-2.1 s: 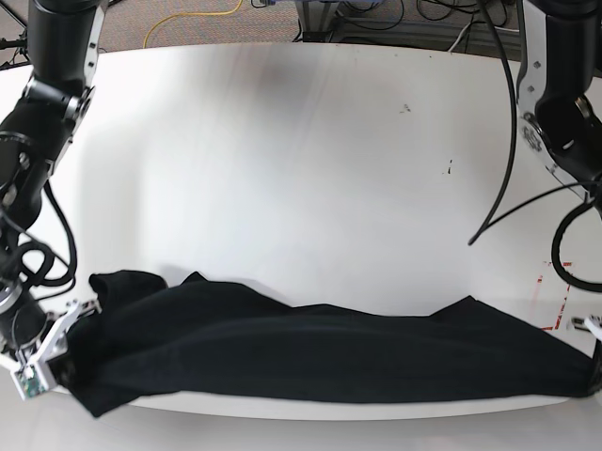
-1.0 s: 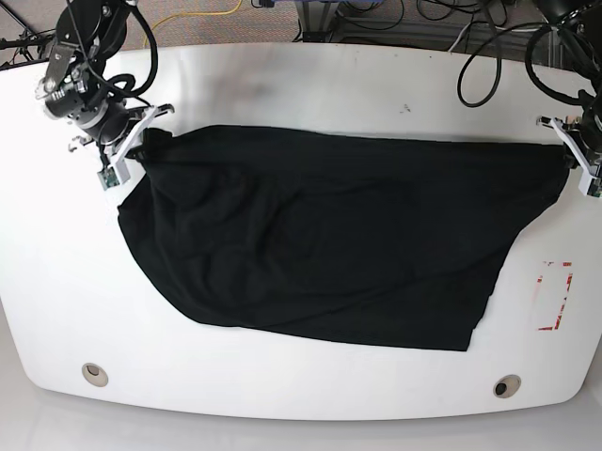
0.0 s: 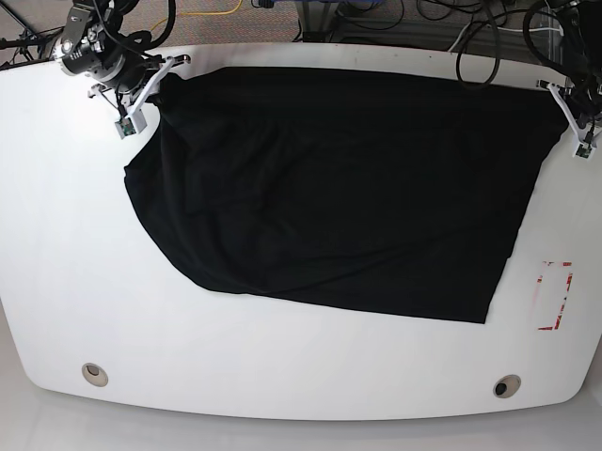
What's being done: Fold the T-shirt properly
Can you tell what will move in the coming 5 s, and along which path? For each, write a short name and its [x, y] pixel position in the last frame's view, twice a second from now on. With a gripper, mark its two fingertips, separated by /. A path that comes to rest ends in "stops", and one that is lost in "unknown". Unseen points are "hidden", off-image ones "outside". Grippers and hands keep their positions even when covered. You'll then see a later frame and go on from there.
robot's left gripper: [567, 122]/[566, 121] [567, 117]/[566, 116] [573, 119]/[561, 114] [574, 120]/[560, 115] [574, 120]/[560, 114] [574, 121]/[560, 116] [598, 155]/[581, 151] [590, 233]/[564, 230] [554, 259]/[530, 259] [531, 268]/[510, 270] [522, 260]/[501, 265]
robot's right gripper: [167, 103]/[166, 103] [180, 90]/[154, 97] [170, 112]/[131, 116] [150, 172]/[113, 168] [154, 196]/[124, 191] [155, 199]/[140, 196] [151, 197]/[149, 197] stops

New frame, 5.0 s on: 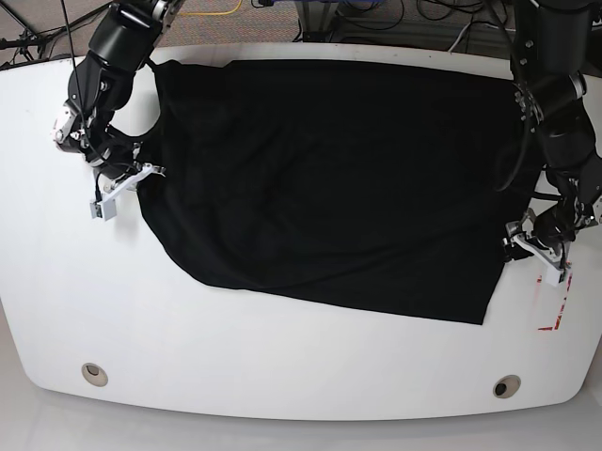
black T-shirt: [345, 183] [345, 183] [344, 182] [343, 181] [339, 183] [328, 230] [310, 303] [331, 396] [334, 385] [326, 377] [325, 373]
robot's left gripper: [522, 262]/[502, 266] [517, 259]/[498, 264] [487, 259]/[474, 260] [480, 257]/[479, 257] [516, 249]/[515, 248] [550, 297]/[548, 297] [591, 378]/[589, 377] outside outside outside outside
robot's right gripper: [154, 195]/[153, 195] [154, 195]/[153, 195] [154, 195]/[153, 195] [152, 195]/[151, 195] [129, 219]/[128, 219] [107, 275]/[105, 275] [84, 374]/[82, 374] outside outside outside outside

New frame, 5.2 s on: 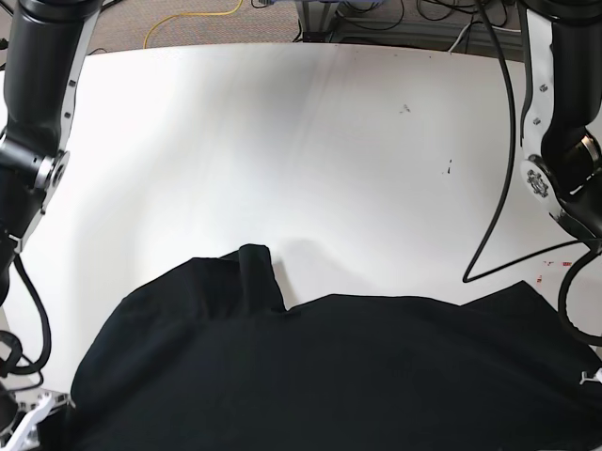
black T-shirt: [325, 371] [326, 301] [329, 235] [348, 199] [358, 177] [364, 167] stops
robot's left gripper: outside [586, 346]/[584, 346] [567, 242]/[565, 242] [556, 185]/[555, 185] [558, 156]/[556, 156] [559, 148]/[555, 147] [570, 150]/[550, 146] [581, 175]/[559, 169] [586, 179]/[564, 173] [591, 187]/[569, 182] [594, 211]/[573, 208]
robot's right gripper: outside [74, 366]/[72, 366] [107, 238]/[105, 239] [131, 163]/[129, 164] [148, 124]/[146, 124] [167, 104]/[150, 107] [187, 111]/[145, 120] [180, 166]/[145, 168] [179, 178]/[145, 179] [194, 177]/[163, 177] [183, 173]/[182, 173]

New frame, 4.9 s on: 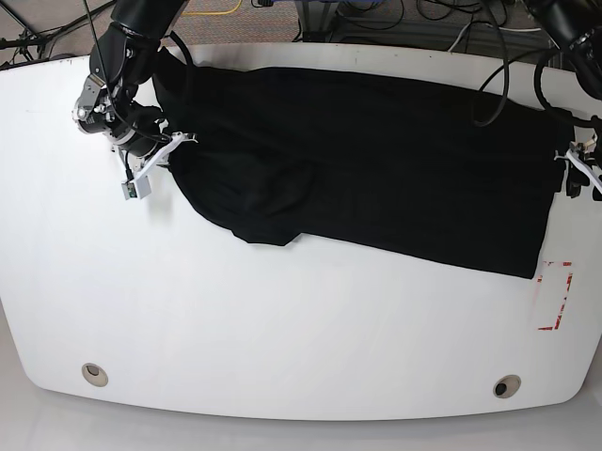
black T-shirt: [365, 164] [365, 163] [365, 163] [365, 163] [365, 163] [363, 164] [353, 177] [332, 232] [310, 287] [322, 329] [331, 364]
robot's left gripper: [594, 208]/[572, 204] [586, 236]/[564, 237] [562, 244]/[538, 248] [549, 244]/[525, 248] [532, 252]/[508, 257] [523, 250]/[522, 251] [516, 249]/[515, 249] [547, 295]/[546, 295] [576, 361]/[575, 361] outside outside
robot's right gripper: [184, 173]/[183, 173] [183, 173]/[182, 173] [183, 173]/[182, 173] [183, 174]/[182, 174] [183, 174]/[182, 174] [183, 175]/[182, 175] [170, 199]/[169, 199] [125, 253]/[124, 254] [84, 346]/[82, 347] outside outside

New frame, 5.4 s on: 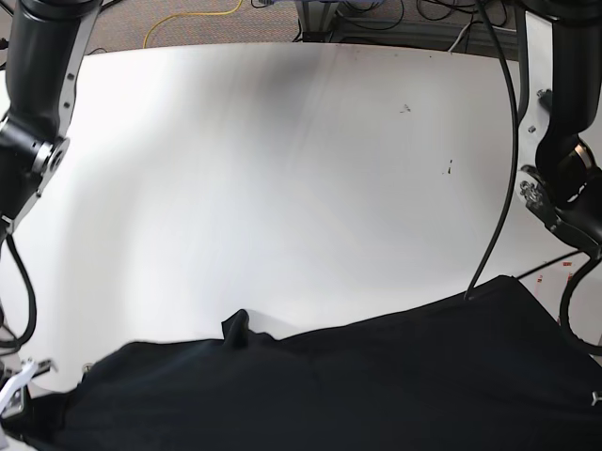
black T-shirt: [339, 393] [332, 289] [330, 237] [329, 220] [328, 209] [327, 206] stops
robot's left gripper: outside [583, 335]/[581, 335] [557, 231]/[556, 231] [541, 195]/[540, 195] [539, 173]/[538, 173] [542, 175]/[536, 174] [553, 176]/[527, 171] [577, 191]/[550, 183] [564, 220]/[536, 211] [528, 192]/[508, 185] [530, 186]/[515, 182]
robot's right gripper: [38, 449]/[36, 449] [94, 292]/[92, 293] [138, 196]/[137, 196] [146, 153]/[144, 154] [148, 125]/[147, 126] [148, 119]/[147, 119] [160, 116]/[135, 122] [170, 127]/[131, 141] [176, 162]/[136, 177] [184, 175]/[145, 184] [185, 154]/[160, 160]

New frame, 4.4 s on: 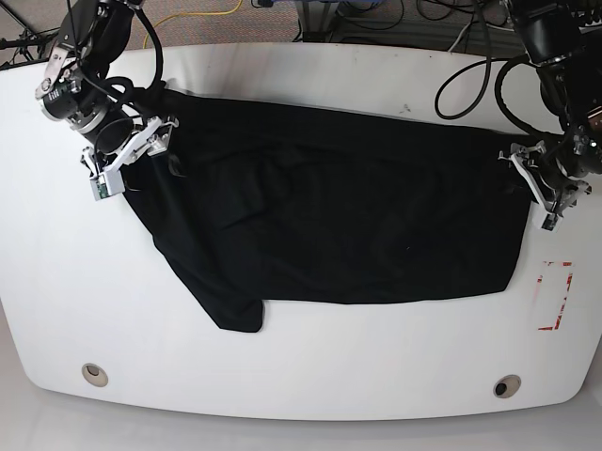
black T-shirt: [327, 205] [328, 204] [329, 201] [329, 197] [332, 195] [333, 194] [335, 193] [334, 189] [333, 184] [334, 178] [336, 171]
robot's left gripper: [531, 204]/[505, 194] [528, 186]/[513, 182] [533, 184]/[518, 179] [537, 183]/[522, 178] [539, 182]/[524, 177] [539, 180]/[524, 175] [540, 179]/[525, 174] [541, 179]/[526, 174] [544, 173]/[529, 168] [546, 157]/[531, 151] [554, 122]/[538, 114]
robot's right gripper: [184, 177]/[146, 188] [191, 161]/[167, 168] [177, 113]/[153, 122] [147, 104]/[123, 114] [120, 112]/[95, 120] [163, 106]/[139, 112] [166, 89]/[142, 94] [171, 80]/[157, 82] [147, 83]/[144, 83] [136, 92]/[134, 93] [141, 90]/[139, 91]

